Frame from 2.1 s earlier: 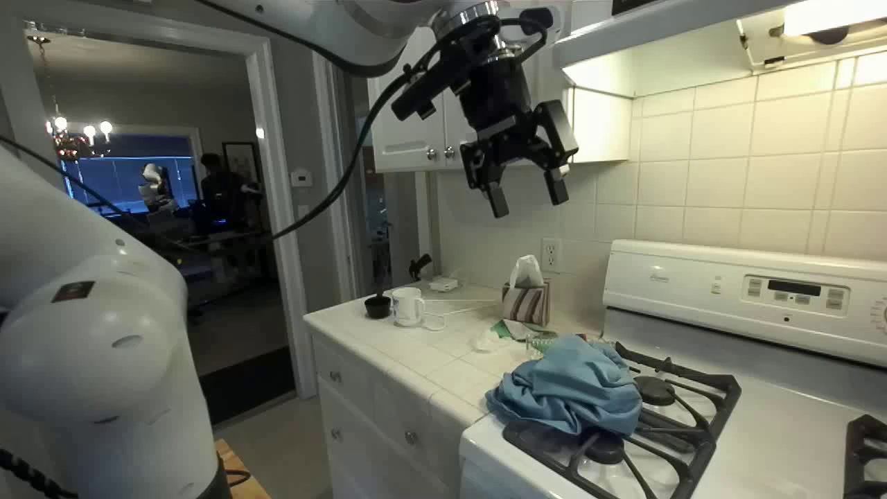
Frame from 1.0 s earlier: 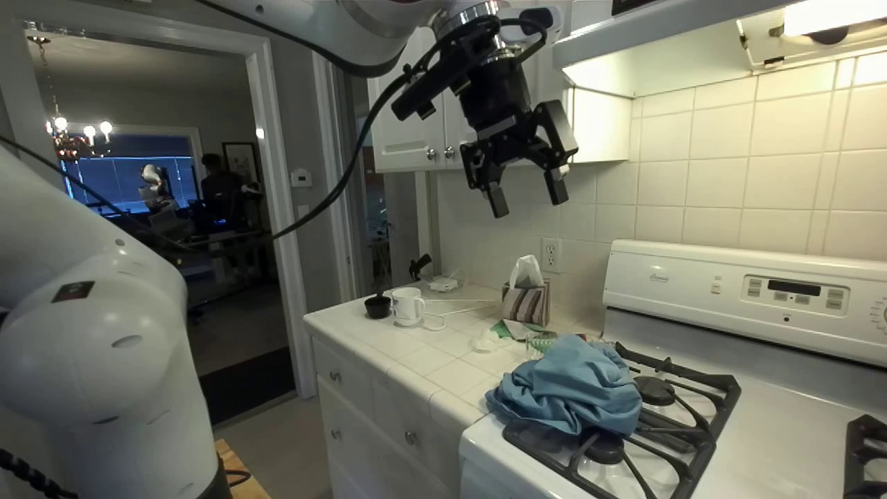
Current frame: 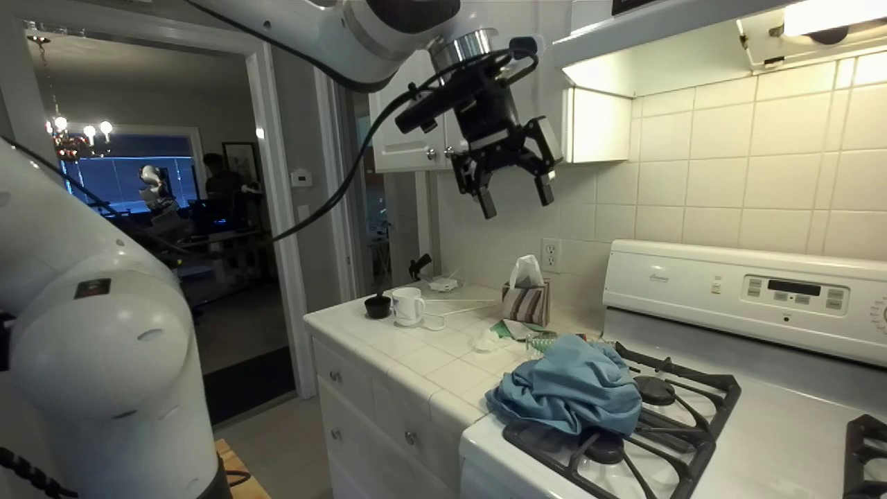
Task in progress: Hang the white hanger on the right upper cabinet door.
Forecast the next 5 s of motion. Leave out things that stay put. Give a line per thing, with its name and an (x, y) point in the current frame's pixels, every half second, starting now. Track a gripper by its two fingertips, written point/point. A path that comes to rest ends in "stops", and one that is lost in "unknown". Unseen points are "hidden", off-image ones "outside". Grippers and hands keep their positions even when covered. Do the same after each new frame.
gripper: (546, 204)/(494, 216) (480, 236)/(438, 246) (449, 261)/(411, 272) (451, 261)/(414, 272) (447, 276)/(414, 285) (456, 278)/(425, 285) (461, 294)/(433, 297) (466, 302)/(438, 305) (463, 312)/(435, 314) (462, 316)/(434, 318) (461, 320)/(437, 322)

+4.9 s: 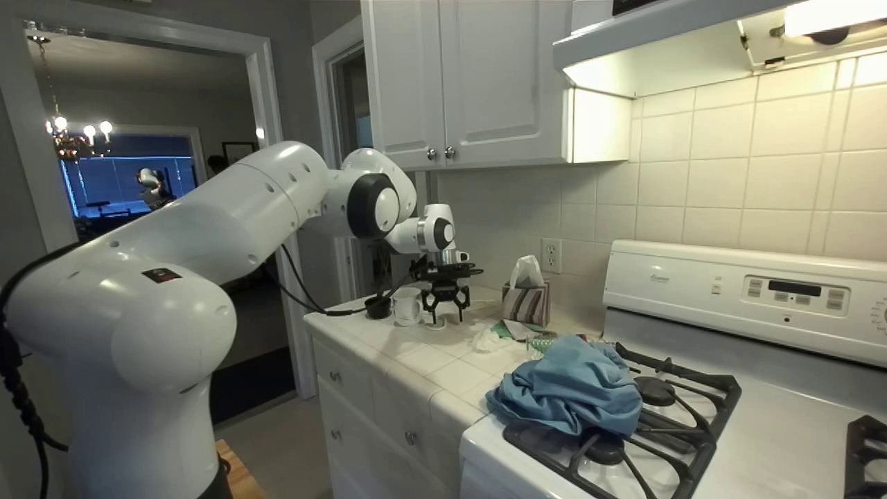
white clothes hanger: (445, 309) (445, 309) (447, 309) (446, 302) (439, 283) (440, 262) (449, 261) (441, 271) (415, 268) (398, 252) (388, 238)
gripper: (461, 320)/(437, 322) (461, 322)/(444, 324) (456, 324)/(452, 325) (454, 324)/(452, 324) (446, 296)/(444, 296) (450, 275)/(447, 276) (455, 273)/(452, 273) (446, 282)/(443, 282) (426, 283)/(423, 284) (426, 238)/(423, 240) (428, 196)/(426, 198)

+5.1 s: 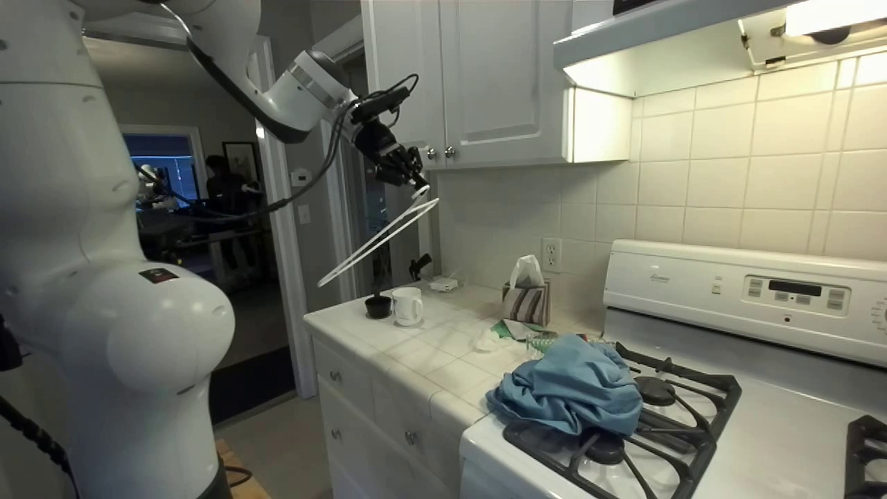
white clothes hanger: (385, 236) (388, 233) (388, 224) (393, 208) (396, 198) (398, 198) (398, 201) (400, 201) (404, 200) (409, 199) (414, 198)
gripper: (427, 190)/(425, 191) (430, 181)/(429, 183) (425, 174)/(424, 175) (420, 157)/(420, 158) (415, 144)/(416, 145) (417, 144)/(419, 144) (417, 148)/(419, 149) (419, 151)/(420, 152) (424, 149)/(425, 150) (430, 146)/(431, 146) (435, 147)/(436, 148)

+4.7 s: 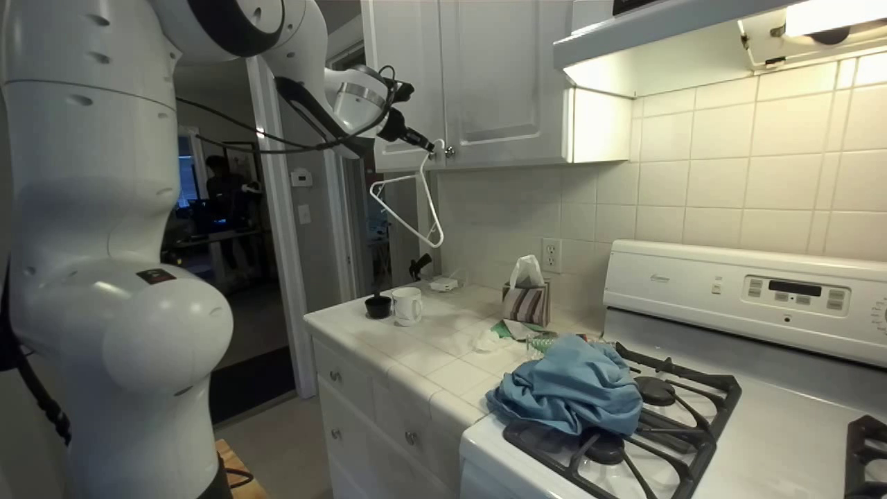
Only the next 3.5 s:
white clothes hanger: (410, 198) (416, 198) (417, 201) (416, 202) (462, 204) (473, 207) (460, 209) (468, 209)

